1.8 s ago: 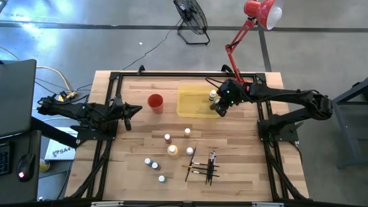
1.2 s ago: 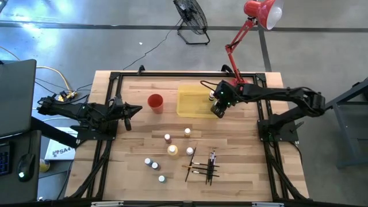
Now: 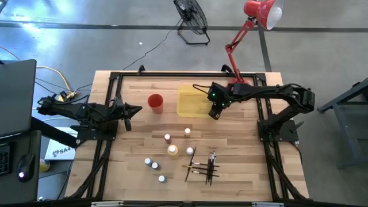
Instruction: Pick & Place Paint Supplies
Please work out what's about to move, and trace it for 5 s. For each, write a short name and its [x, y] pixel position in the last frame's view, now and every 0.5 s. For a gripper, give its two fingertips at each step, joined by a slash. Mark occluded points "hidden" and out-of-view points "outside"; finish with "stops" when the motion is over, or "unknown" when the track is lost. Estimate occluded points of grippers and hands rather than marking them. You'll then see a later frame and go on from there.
robot's left gripper: [143, 107]/[143, 107] [143, 107]/[143, 107] [143, 107]/[143, 107] [143, 107]/[143, 107] [143, 107]/[143, 107] [143, 107]/[143, 107] [143, 109]/[143, 109] [146, 114]/[146, 114] [157, 122]/[157, 122] [165, 124]/[165, 124] [177, 123]/[177, 123]
robot's right gripper: [213, 110]/[215, 107] [213, 109]/[216, 105] [213, 111]/[216, 105] [214, 108]/[218, 102] [221, 106]/[225, 100] [223, 110]/[226, 105] [223, 118]/[225, 115] [218, 111]/[219, 111] [217, 110]/[217, 110] [217, 114]/[217, 114] [217, 114]/[217, 114]

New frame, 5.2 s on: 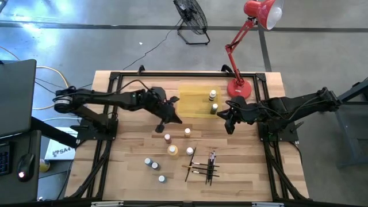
robot's left gripper: [182, 122]/[182, 123] [187, 117]/[185, 124] [188, 123]/[185, 129] [189, 127]/[186, 133] [189, 127]/[185, 133] [189, 127]/[186, 133] [190, 128]/[186, 134] [191, 128]/[187, 134] stops

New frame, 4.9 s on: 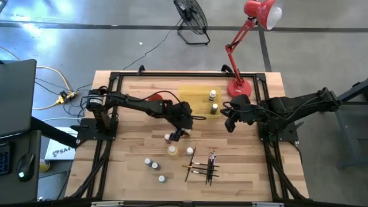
small ochre paint bottle: [187, 133] [187, 133] [187, 133] [187, 132] [187, 132] [187, 132] [188, 131] [190, 129] [193, 104] [191, 90] [187, 87]
robot's left gripper: [192, 129]/[189, 135] [192, 130]/[189, 136] [191, 129]/[189, 135] [192, 129]/[190, 135] [192, 129]/[190, 135] [191, 129]/[190, 134] [191, 129]/[190, 134] [194, 125]/[193, 130] [201, 97]/[201, 102] [193, 76]/[194, 80] [188, 82]/[189, 85]

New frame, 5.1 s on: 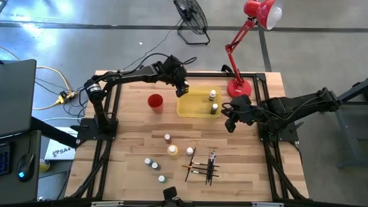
robot's left gripper: [187, 82]/[189, 85] [187, 83]/[188, 86] [188, 87]/[190, 90] [188, 87]/[189, 90] [188, 86]/[190, 89] [188, 85]/[190, 90] [189, 83]/[192, 91] [196, 77]/[200, 84] [199, 78]/[202, 86] [203, 78]/[204, 87] [191, 83]/[191, 89]

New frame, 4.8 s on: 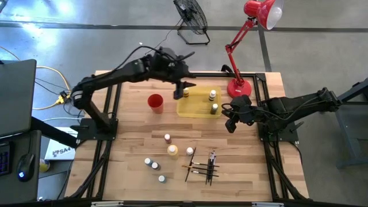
robot's left gripper: [195, 78]/[195, 85] [187, 85]/[187, 90] [180, 96]/[179, 97] [178, 109]/[178, 109] [169, 102]/[169, 102] [160, 103]/[160, 103] [157, 106]/[157, 106] [158, 115]/[158, 115] [170, 132]/[167, 137] [172, 137]/[165, 145] [176, 143]/[168, 151]

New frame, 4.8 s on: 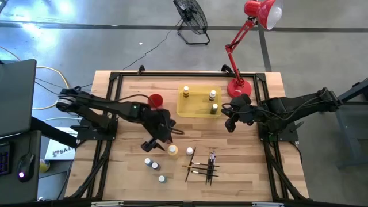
large pale yellow paint bottle: [173, 152] [173, 152] [173, 152] [173, 152] [174, 151] [175, 148] [175, 148] [178, 142] [181, 128] [189, 109] [196, 90]
robot's left gripper: [172, 142]/[165, 150] [176, 144]/[169, 152] [178, 147]/[171, 155] [178, 148]/[171, 156] [177, 149]/[172, 154] [178, 148]/[174, 152] [178, 148]/[175, 152] [181, 141]/[178, 145] [184, 125]/[182, 131] [188, 97]/[188, 102] [197, 80]/[198, 84]
robot's right gripper: [222, 111]/[222, 111] [222, 112]/[222, 112] [222, 112]/[222, 112] [222, 112]/[222, 112] [222, 112]/[222, 112] [222, 112]/[222, 112] [222, 112]/[222, 112] [222, 115]/[222, 115] [222, 118]/[222, 117] stops

